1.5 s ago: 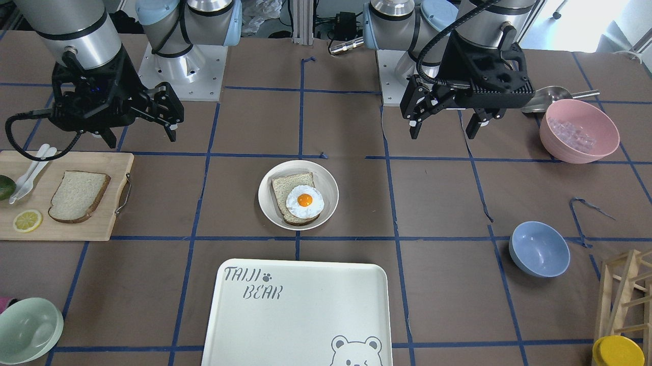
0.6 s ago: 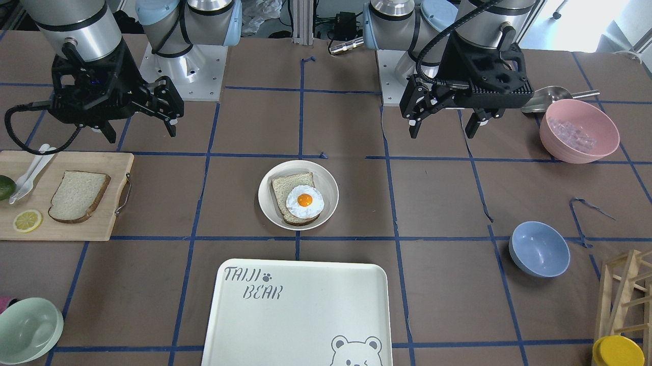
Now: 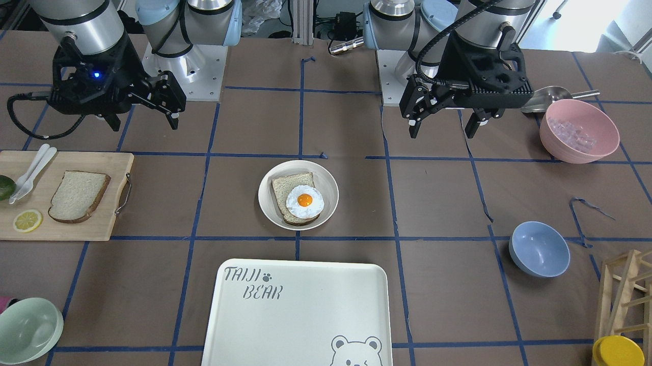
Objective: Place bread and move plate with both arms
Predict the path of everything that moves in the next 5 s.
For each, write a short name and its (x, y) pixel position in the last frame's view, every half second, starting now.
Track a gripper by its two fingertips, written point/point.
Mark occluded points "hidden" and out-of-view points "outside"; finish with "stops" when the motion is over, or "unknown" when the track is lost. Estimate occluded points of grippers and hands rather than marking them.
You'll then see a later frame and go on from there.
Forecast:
robot's right gripper: (175, 127)/(121, 128) (176, 122)/(124, 123) (175, 123)/(123, 123) (174, 125)/(122, 125) (175, 128)/(123, 128) (176, 131)/(125, 131) (170, 142)/(121, 141) (135, 164)/(92, 158) (103, 182)/(69, 176) (93, 201)/(67, 195) (95, 209)/(70, 204)

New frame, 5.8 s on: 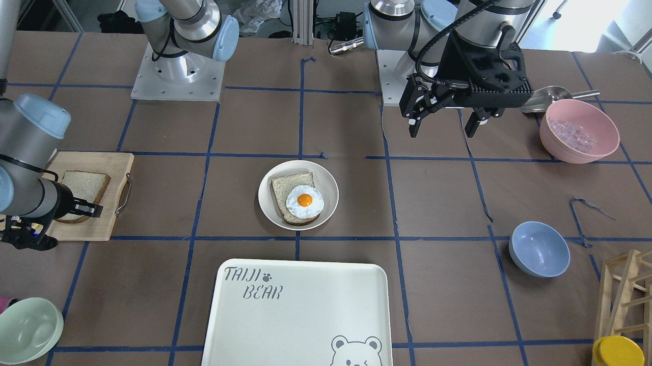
plain bread slice: (78, 196) (77, 196) (75, 195) (76, 194) (77, 192) (84, 188) (106, 182) (127, 176) (159, 169) (230, 158) (271, 156)
robot's right gripper: (97, 210)/(72, 204) (98, 213)/(75, 207) (87, 209)/(82, 208) (84, 204)/(82, 203) (80, 192)/(80, 192) (80, 185)/(79, 185) (89, 176)/(89, 176) (108, 164)/(108, 164) (158, 156)/(158, 156) (233, 143)/(233, 143) (276, 134)/(276, 134)

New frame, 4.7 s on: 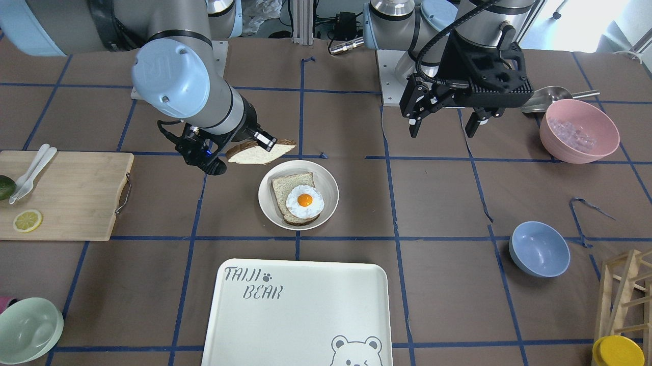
plain bread slice: (261, 153) (279, 158) (292, 165) (297, 177) (301, 188) (304, 197) stops
robot's right gripper: (259, 137)/(259, 137) (283, 135)/(283, 135) (293, 150)/(293, 149) (302, 161)/(301, 161) (306, 183)/(305, 183) (309, 203)/(308, 203) (308, 211)/(308, 211) (309, 219)/(298, 210) (287, 218)/(262, 201) (244, 195)/(206, 179) (213, 155)/(165, 150)

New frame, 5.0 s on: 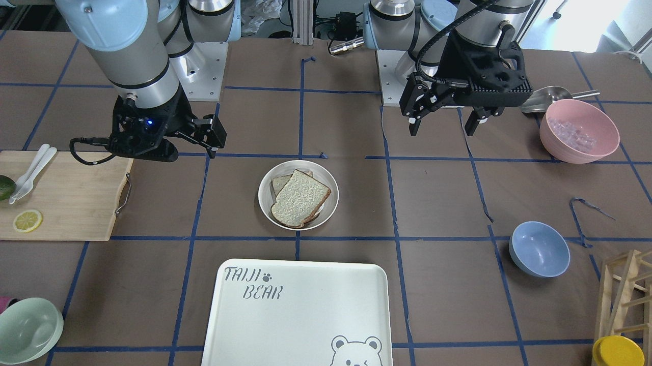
plain bread slice: (301, 198) (301, 198) (300, 198) (299, 198) (298, 198) (299, 200) (301, 202) (303, 205) (306, 210) (309, 232) (312, 281)
round white plate: (298, 194) (298, 194) (298, 194) (298, 194) (298, 194) (300, 196) (302, 199) (305, 202) (308, 206) (311, 227) (313, 277)
bread slice with fried egg: (297, 197) (297, 197) (297, 197) (297, 197) (297, 197) (299, 199) (301, 201) (304, 204) (306, 208) (308, 230) (311, 279)
robot's left gripper: (464, 135)/(413, 135) (443, 149)/(397, 148) (411, 184)/(372, 182) (381, 190)/(347, 187) (360, 188)/(328, 187) (353, 193)/(327, 193) (342, 195)/(337, 195) (342, 198)/(340, 198) (343, 201)/(342, 201) (349, 216)/(348, 216) (355, 273)/(353, 273)
robot's right gripper: (213, 155)/(165, 150) (192, 146)/(141, 140) (186, 139)/(133, 134) (175, 138)/(122, 132) (185, 132)/(133, 129) (184, 130)/(131, 129) (182, 129)/(128, 128) (180, 129)/(127, 128) (181, 130)/(127, 128) (179, 132)/(126, 130) (168, 132)/(114, 130)

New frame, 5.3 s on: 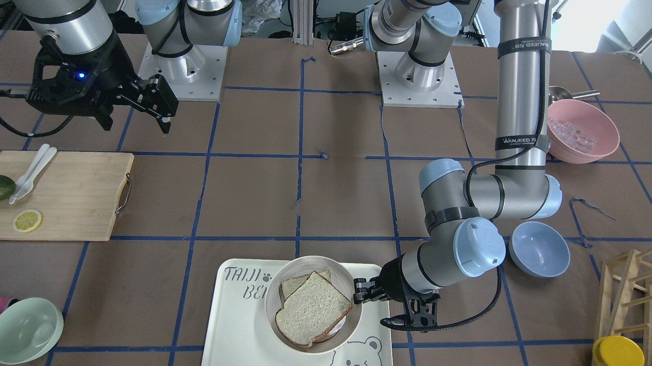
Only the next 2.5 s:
robot's left gripper: (354, 298)/(353, 298) (350, 305)/(348, 305) (362, 295)/(344, 296) (395, 234)/(355, 235) (422, 153)/(378, 152) (444, 120)/(398, 119)
robot's right gripper: (167, 131)/(114, 128) (167, 128)/(114, 126) (167, 125)/(114, 122) (168, 123)/(114, 120) (168, 120)/(115, 118) (170, 116)/(117, 114)

